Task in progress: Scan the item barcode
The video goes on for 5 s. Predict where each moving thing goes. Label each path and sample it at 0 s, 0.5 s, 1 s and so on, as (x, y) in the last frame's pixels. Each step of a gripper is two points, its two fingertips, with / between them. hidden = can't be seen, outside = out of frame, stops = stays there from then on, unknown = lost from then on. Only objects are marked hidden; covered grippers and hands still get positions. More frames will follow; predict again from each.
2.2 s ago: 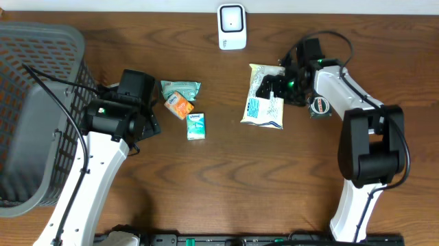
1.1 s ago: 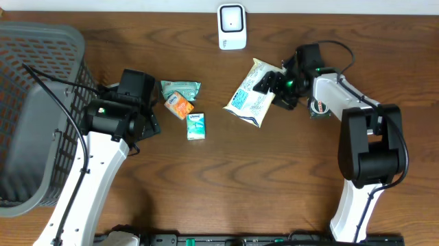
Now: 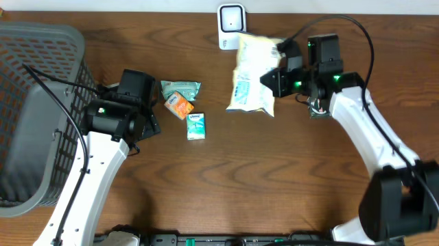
pale yellow snack bag: (255, 74) (224, 85) (224, 85) (227, 84) (227, 84) (227, 85) (233, 85) (255, 89) (292, 100) (294, 103) (286, 109)
robot's right gripper: (261, 78)/(261, 78) (235, 87)/(235, 87) (234, 87)/(234, 87) (238, 86)/(238, 86) (237, 86)/(237, 86) (237, 88)/(237, 88) (238, 89)/(238, 89) (271, 87)/(271, 87) (300, 102)/(300, 102) (308, 104)/(308, 104) (291, 112)/(302, 103)

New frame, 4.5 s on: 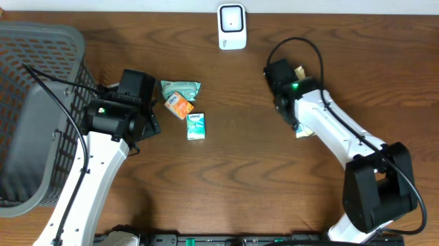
pale yellow snack bag: (294, 103) (286, 109) (284, 113) (286, 112) (284, 110) (258, 110) (225, 131) (224, 158) (224, 158) (224, 157) (223, 153)
robot's right gripper: (308, 104)/(308, 104) (291, 112)/(302, 103) (256, 123)/(273, 105) (257, 122)/(281, 102) (283, 109)/(283, 109) (241, 102)/(241, 102) (219, 109)/(219, 109) (234, 114)/(240, 113) (234, 143)/(236, 142) (240, 166)/(243, 164) (261, 114)/(270, 111)

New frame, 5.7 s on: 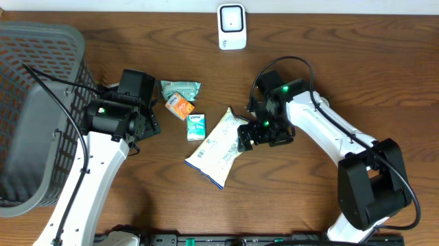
pale yellow snack bag: (221, 147) (221, 147) (221, 147) (236, 134) (255, 122) (264, 117) (265, 116) (272, 109) (294, 108) stops
robot's right gripper: (238, 149)/(266, 145) (225, 151)/(250, 158) (219, 150)/(235, 160) (233, 149)/(233, 149) (269, 103)/(269, 103) (277, 110)/(297, 110) (263, 114)/(281, 117) (270, 107)/(270, 107) (293, 88)/(293, 88) (281, 98)/(307, 93) (298, 95)/(322, 99)

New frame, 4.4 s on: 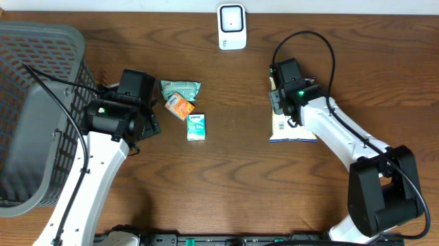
pale yellow snack bag: (293, 109) (293, 109) (292, 109) (291, 100) (296, 94) (280, 101) (277, 118) (275, 120) (265, 113) (241, 100) (242, 118)
robot's right gripper: (281, 98)/(305, 91) (301, 93)/(327, 96) (281, 102)/(291, 105) (288, 94)/(288, 94) (295, 90)/(296, 89) (269, 112)/(284, 102) (267, 103)/(289, 94) (267, 125)/(289, 118) (266, 114)/(266, 114) (240, 108)/(240, 108) (239, 126)/(239, 127)

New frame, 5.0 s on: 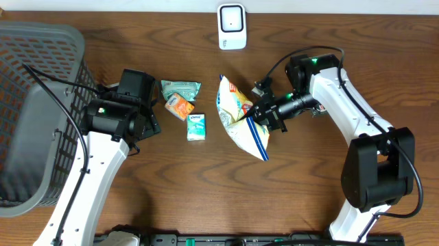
pale yellow snack bag: (242, 118) (242, 73) (242, 29) (238, 16) (233, 11) (296, 18) (390, 61) (395, 61) stops
small dark green box with round label: (319, 105) (319, 105) (319, 105) hidden hidden (319, 105) (319, 105) (319, 105) (315, 104) (305, 102) (293, 99)
robot's right gripper: (239, 126)/(239, 127) (234, 94)/(234, 94) (245, 21)/(246, 21) (233, 10)/(233, 10) (240, 3)/(241, 3) (312, 15)/(313, 15) (385, 49)/(421, 54) (337, 57)/(362, 66) (306, 84)/(335, 91) (301, 101)/(330, 109) (270, 103)/(294, 109)

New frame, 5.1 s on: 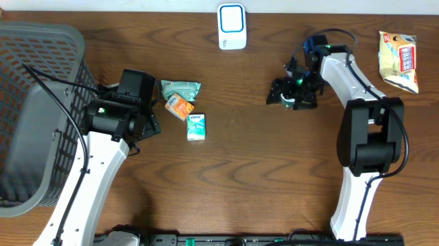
small dark green box with round label: (289, 98) (289, 94) (287, 98) (285, 100) (277, 100) (277, 102) (277, 102) (276, 102) (275, 102) (275, 104) (276, 107)
robot's right gripper: (269, 101)/(294, 106) (278, 85)/(301, 96) (279, 93)/(298, 107) (279, 95)/(295, 103) (264, 101)/(286, 98) (261, 105)/(288, 104) (266, 111)/(295, 117) (253, 95)/(276, 113) (266, 87)/(281, 112) (270, 90)/(283, 113) (270, 100)/(281, 115)

